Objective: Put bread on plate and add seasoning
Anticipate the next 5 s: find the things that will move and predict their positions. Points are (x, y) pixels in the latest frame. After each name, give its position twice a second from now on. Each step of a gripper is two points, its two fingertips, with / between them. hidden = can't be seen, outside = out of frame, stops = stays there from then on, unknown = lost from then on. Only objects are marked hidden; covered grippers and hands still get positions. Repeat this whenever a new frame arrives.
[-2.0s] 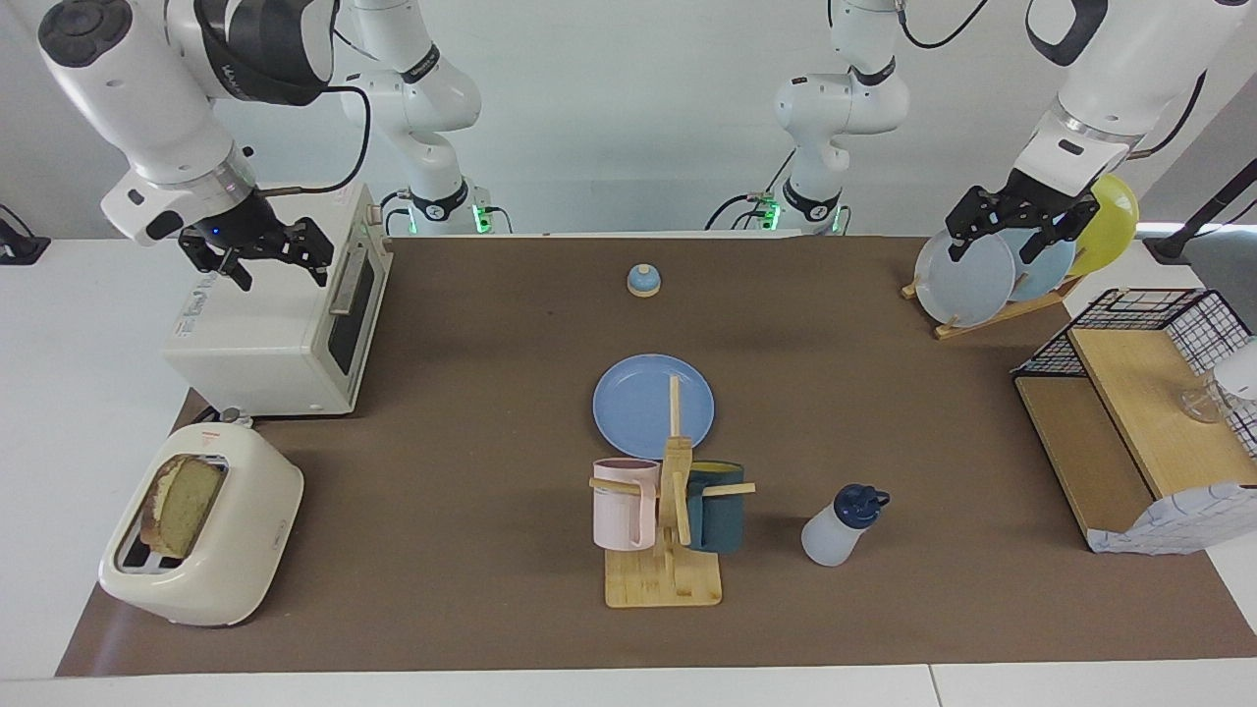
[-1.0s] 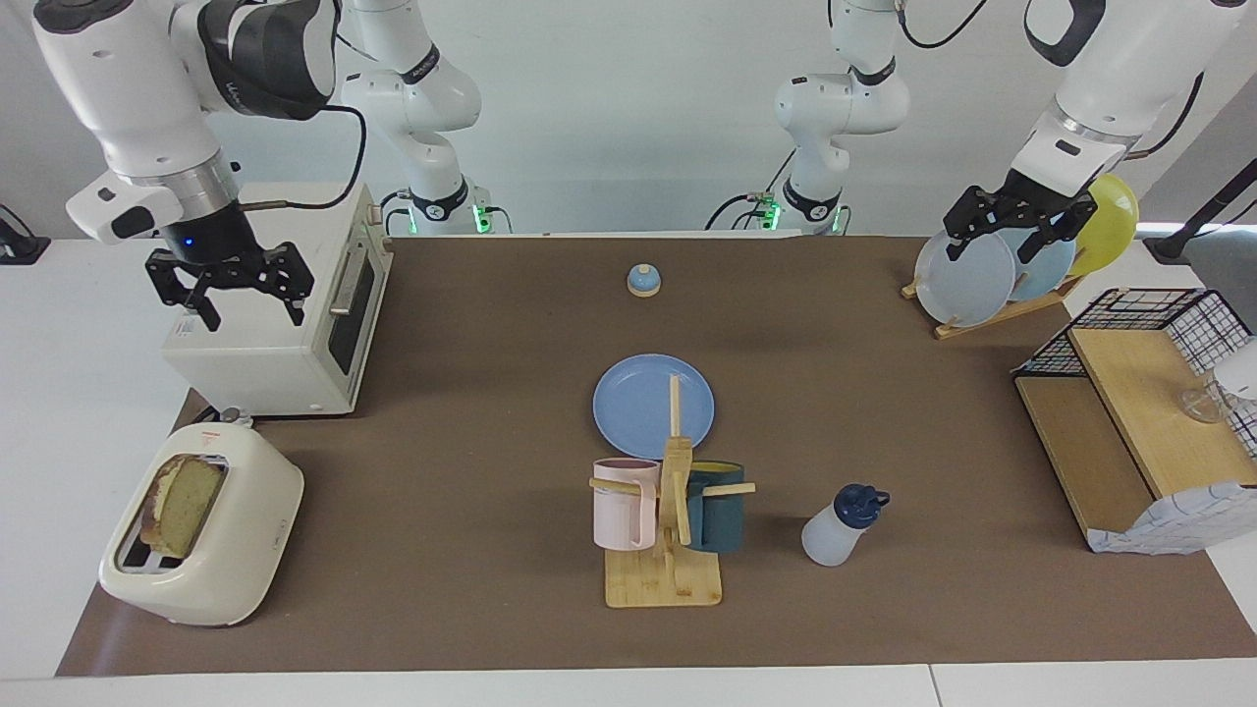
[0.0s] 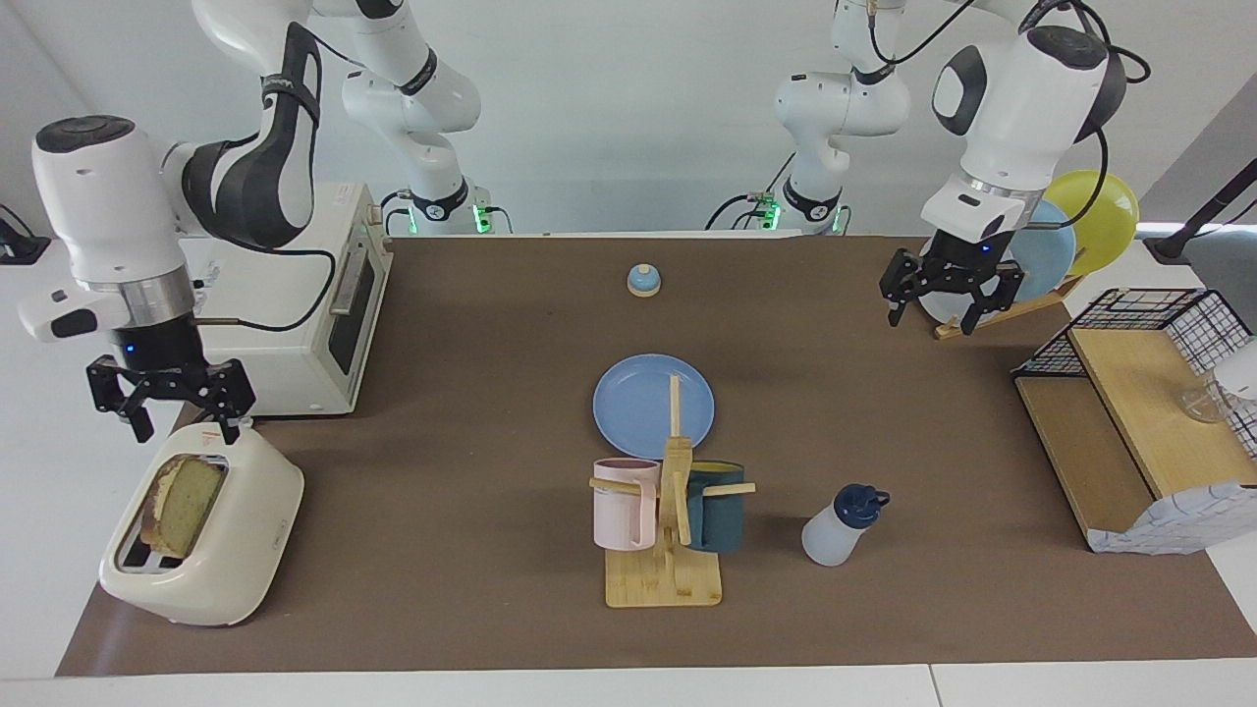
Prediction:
slice of bread: (181, 507) (181, 507) (181, 507) (179, 509) (197, 496) (294, 393) (481, 371) (606, 353) (665, 369) (677, 380) (672, 383)
robot's left gripper: (897, 323)/(964, 330) (849, 365)/(913, 375) (817, 422)/(877, 430) (792, 448)/(850, 458) (766, 460)/(822, 467) (781, 473)/(839, 474) (788, 490)/(847, 490) (799, 510)/(858, 507) (808, 520)/(869, 516) (810, 527)/(871, 523) (812, 531)/(869, 526)
robot's right gripper: (149, 440)/(229, 442) (137, 468)/(217, 471) (126, 487)/(203, 488) (164, 497)/(176, 496) (189, 467)/(197, 466) (311, 346)/(317, 344) (475, 351)/(480, 349) (607, 327)/(612, 326) (666, 352)/(671, 350) (670, 358)/(674, 357) (668, 363)/(672, 362)

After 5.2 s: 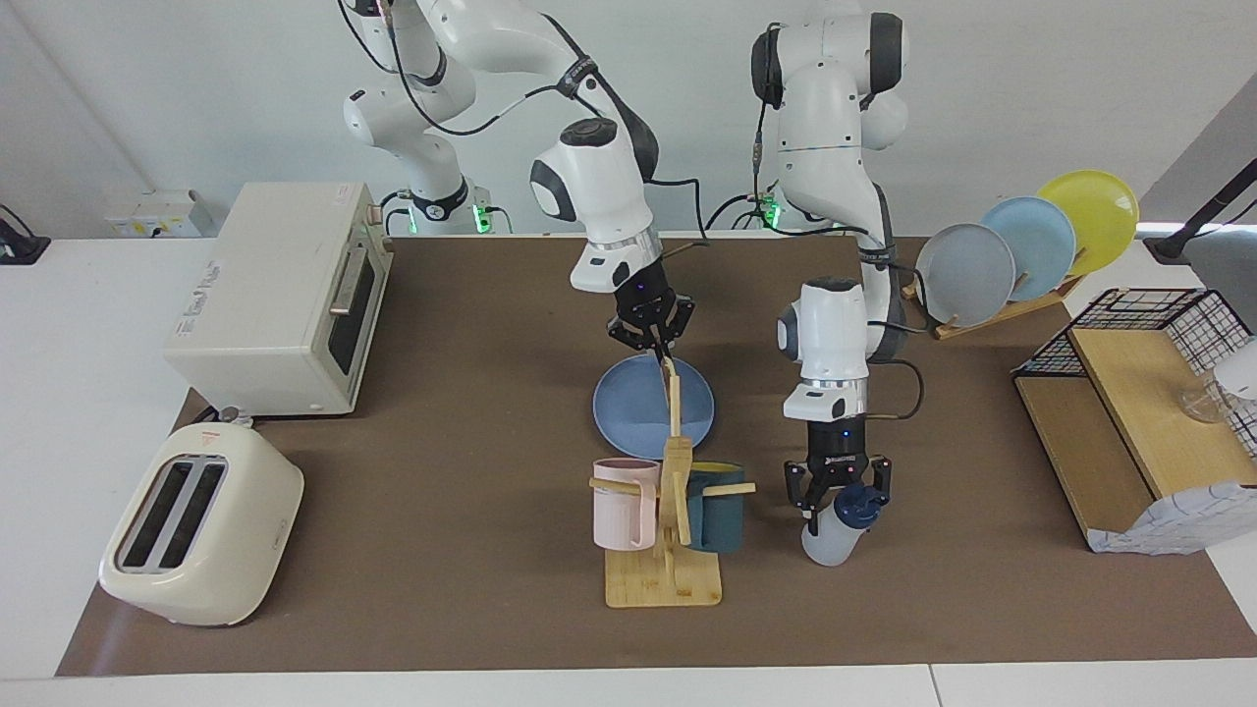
slice of bread: (670, 385) (650, 386) (640, 390) (635, 394) (632, 399) stops
seasoning bottle with blue cap: (841, 526) (852, 530) (862, 535) (871, 525) (880, 509) (889, 494) (881, 449) (845, 364) (815, 323) (797, 308) (793, 304)
robot's left gripper: (820, 535)/(860, 532) (833, 539)/(866, 535) (850, 546)/(877, 543) (865, 544)/(894, 540) (867, 538)/(899, 536) (871, 508)/(905, 510) (855, 410)/(888, 423) (836, 338)/(855, 360) (804, 312)/(814, 337) (795, 299)/(802, 323) (792, 296)/(799, 320)
robot's right gripper: (662, 365)/(666, 364) (630, 376)/(634, 375) (600, 383)/(631, 375) (580, 374)/(638, 360) (598, 361)/(656, 345) (644, 329)/(705, 314) (665, 325)/(724, 314) (656, 334)/(711, 327) (656, 334)/(712, 326) (660, 332)/(716, 324) (680, 308)/(738, 301)

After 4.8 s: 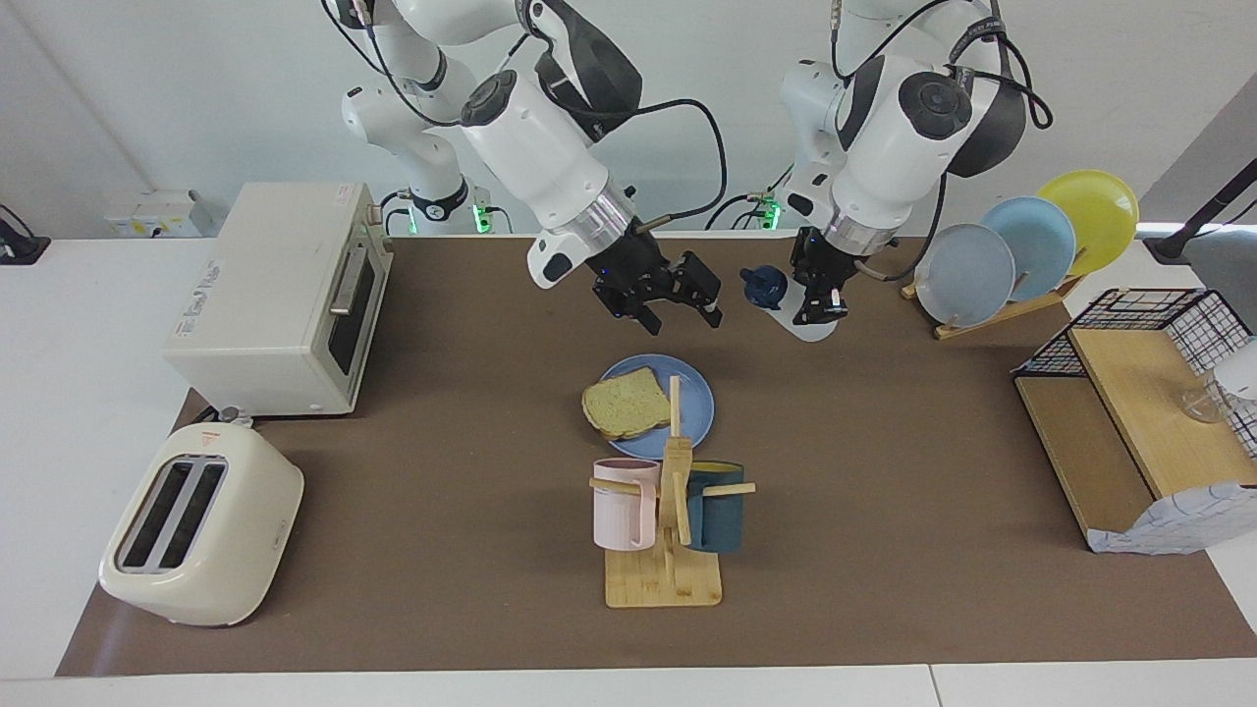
robot's right gripper: (670, 322)/(726, 315) (675, 301)/(733, 296) (693, 277)/(741, 268) (721, 273)/(757, 265) (724, 274)/(755, 267) (729, 280)/(754, 274) (735, 278)/(757, 273) (733, 279)/(755, 274) (738, 277)/(752, 274) (746, 277)/(755, 275) (759, 284)/(767, 282)

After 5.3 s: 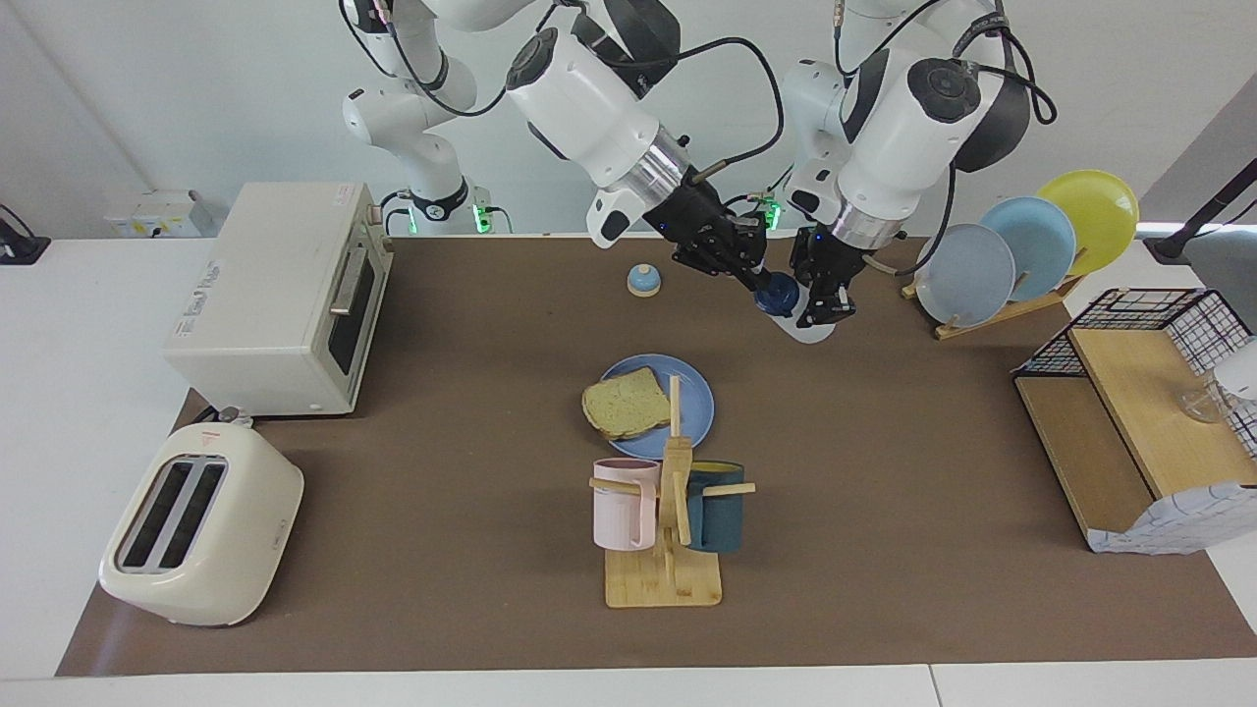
seasoning bottle with blue cap: (795, 308) (795, 310) (793, 308) (792, 306) (795, 306) (784, 318) (769, 342) (753, 371) (740, 386) stops
robot's left gripper: (795, 301)/(804, 325) (795, 303)/(805, 326) (789, 300)/(799, 323) (790, 299)/(799, 323) (793, 300)/(803, 324) (799, 310)/(808, 332) (766, 338)/(771, 357) (760, 370)/(760, 388) (754, 384)/(751, 400) (768, 374)/(763, 389) (755, 383)/(744, 399)
robot's right gripper: (759, 286)/(767, 284) (755, 295)/(763, 293) (743, 305)/(748, 304) (717, 312)/(746, 306) (533, 342)/(593, 341) (347, 276)/(415, 280) (294, 265)/(363, 270) (284, 278)/(353, 281) (282, 280)/(351, 281) stops

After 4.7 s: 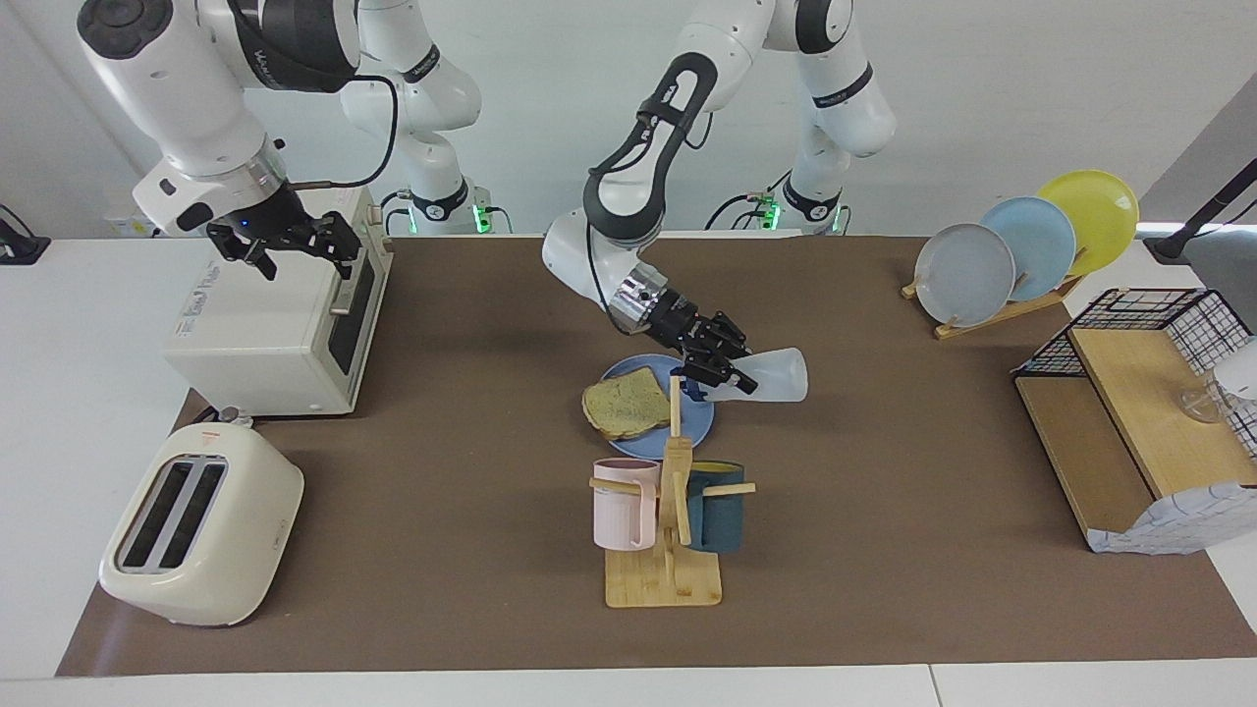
seasoning bottle with blue cap: (750, 377) (740, 386) (739, 381) (753, 390) (756, 395) (728, 386) (753, 405) (734, 401) (741, 404) (740, 408) (751, 407)
robot's left gripper: (764, 373)/(758, 389) (760, 382)/(748, 399) (747, 377)/(734, 392) (741, 372)/(727, 388) (773, 394)/(762, 411) (723, 377)/(709, 392) (787, 410)/(777, 428) (741, 397)/(728, 413) (749, 397)/(736, 414) (763, 407)/(752, 425) (764, 404)/(756, 419)

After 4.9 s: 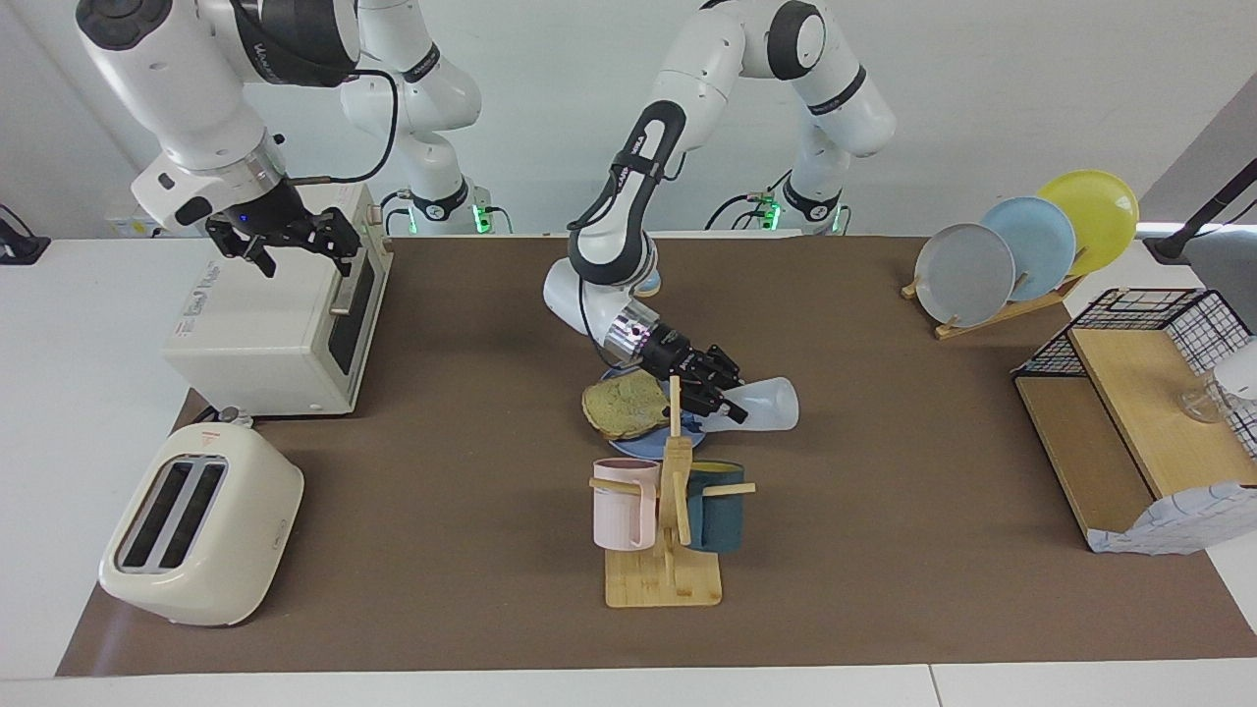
seasoning bottle with blue cap: (742, 407) (792, 407) (811, 423) (859, 462) (848, 488) (842, 501) (830, 526) (834, 534) stops
robot's left gripper: (757, 404)/(748, 419) (805, 402)/(804, 417) (818, 420)/(825, 433) (861, 457)/(885, 470) (837, 488)/(867, 497) (823, 505)/(855, 510) (823, 534)/(853, 536) (823, 541)/(854, 544) (822, 545)/(853, 548) (822, 545)/(851, 547) (811, 539)/(862, 542)

